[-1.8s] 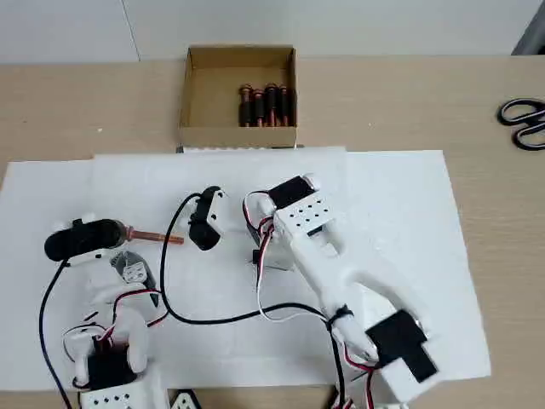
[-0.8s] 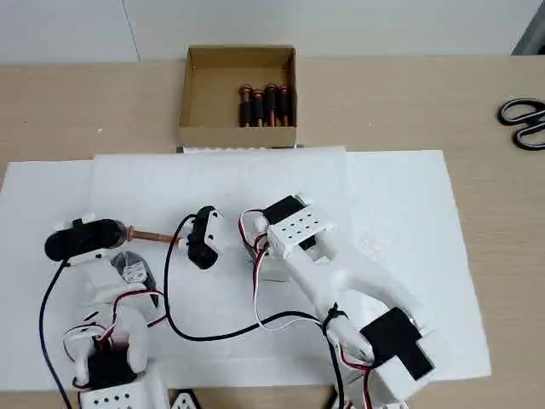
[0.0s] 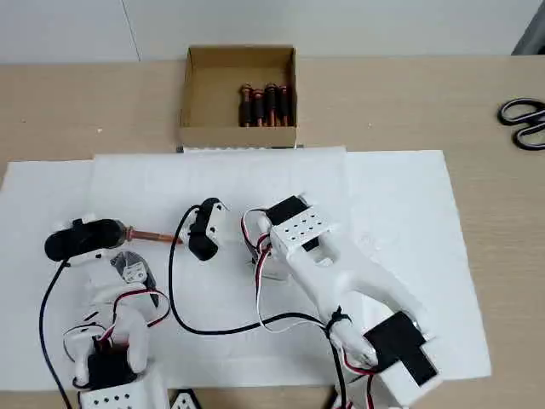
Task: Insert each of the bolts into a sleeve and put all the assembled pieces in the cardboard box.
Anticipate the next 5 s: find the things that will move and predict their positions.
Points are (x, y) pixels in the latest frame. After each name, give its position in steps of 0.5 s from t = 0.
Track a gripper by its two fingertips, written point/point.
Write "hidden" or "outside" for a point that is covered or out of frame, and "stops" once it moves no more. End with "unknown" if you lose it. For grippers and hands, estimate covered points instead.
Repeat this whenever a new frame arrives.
copper bolt: (153, 236) (153, 236) (153, 236) (153, 236) (153, 236) (153, 236) (153, 236) (153, 239) (153, 244) (148, 243) (144, 245)
left gripper: (109, 245)/(117, 244) (109, 245)/(117, 244) (112, 241)/(119, 239) (85, 186)/(94, 185) (73, 161)/(85, 157) (94, 216)/(115, 219) (117, 227)/(131, 250) (126, 231)/(135, 256) (132, 236)/(138, 258) (133, 235)/(134, 257) (134, 235)/(132, 254)
right gripper: (263, 251)/(272, 239) (286, 232)/(298, 222) (334, 218)/(348, 212) stops

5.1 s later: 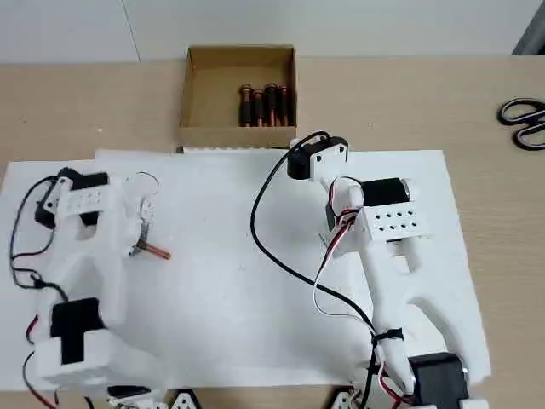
copper bolt: (143, 245) (121, 193) (152, 143) (149, 172) (146, 200) (143, 228) (153, 213) (171, 209) (202, 219) (215, 225) (224, 235)
black sleeve: hidden hidden (346, 224) (329, 230) (312, 236) (295, 242) (264, 247) (246, 251) stops
left gripper: (135, 235)/(132, 253) (113, 182)/(106, 199) (143, 124)/(150, 130) (140, 157)/(151, 159) (137, 189)/(152, 188) (135, 222)/(153, 217) (140, 207)/(158, 200) (156, 202)/(173, 193) (188, 209)/(205, 202) (201, 214)/(219, 207) (210, 225)/(228, 220)
right gripper: (334, 222)/(348, 216) (336, 210)/(351, 204) (343, 232)/(359, 222) (325, 238)/(340, 227) (306, 244)/(322, 232) (288, 250)/(304, 238) (255, 254)/(273, 239) (236, 257)/(254, 241) stops

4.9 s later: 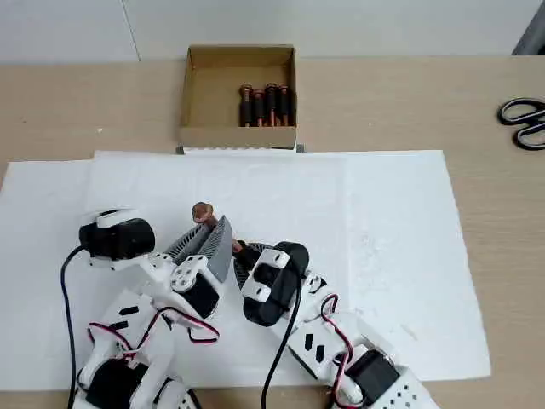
copper bolt: (221, 232) (235, 248) (241, 251) (242, 252) (247, 257) (263, 252) (285, 241) (308, 237) (313, 217) hidden (305, 77)
black sleeve: (246, 254) (245, 255) (245, 254) (245, 254) (246, 254) (260, 248) (283, 237) (307, 232) (312, 213) hidden (304, 72)
left gripper: (207, 222)/(225, 216) (221, 239)/(243, 236) (226, 242)/(254, 249) (225, 243)/(259, 252) (220, 243)/(257, 251) (201, 240)/(231, 246) (172, 235)/(188, 237) (154, 232)/(163, 232) stops
right gripper: (235, 260)/(253, 244) (235, 260)/(253, 244) (235, 259)/(253, 243) (235, 259)/(253, 243) (236, 260)/(253, 243) (250, 253)/(268, 239) (272, 242)/(292, 231) (296, 238)/(316, 229) (302, 220)/(322, 212) (293, 165)/(313, 158) (295, 91)/(312, 87)

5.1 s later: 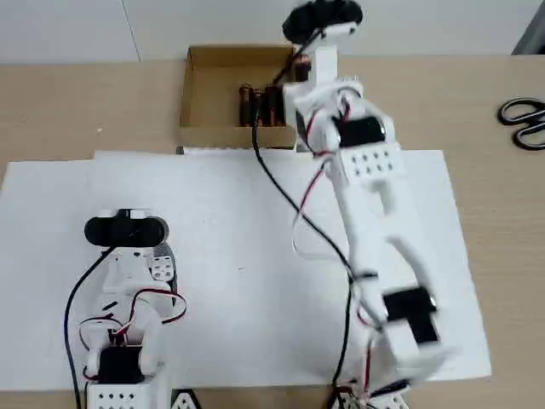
copper bolt: (305, 77) (282, 75) (277, 89) (274, 97) hidden (278, 104) stops
black sleeve: (304, 72) (280, 68) (276, 82) (273, 91) hidden hidden (277, 95) stops
right gripper: (296, 78)/(313, 74) (273, 75)/(289, 72) (269, 87)/(284, 84) (267, 88)/(288, 84) (275, 79)/(299, 75) (296, 75)/(321, 71) (329, 67)/(356, 65) (352, 111)/(377, 109) (364, 192)/(384, 191) (358, 263)/(370, 262) (363, 254)/(372, 253)

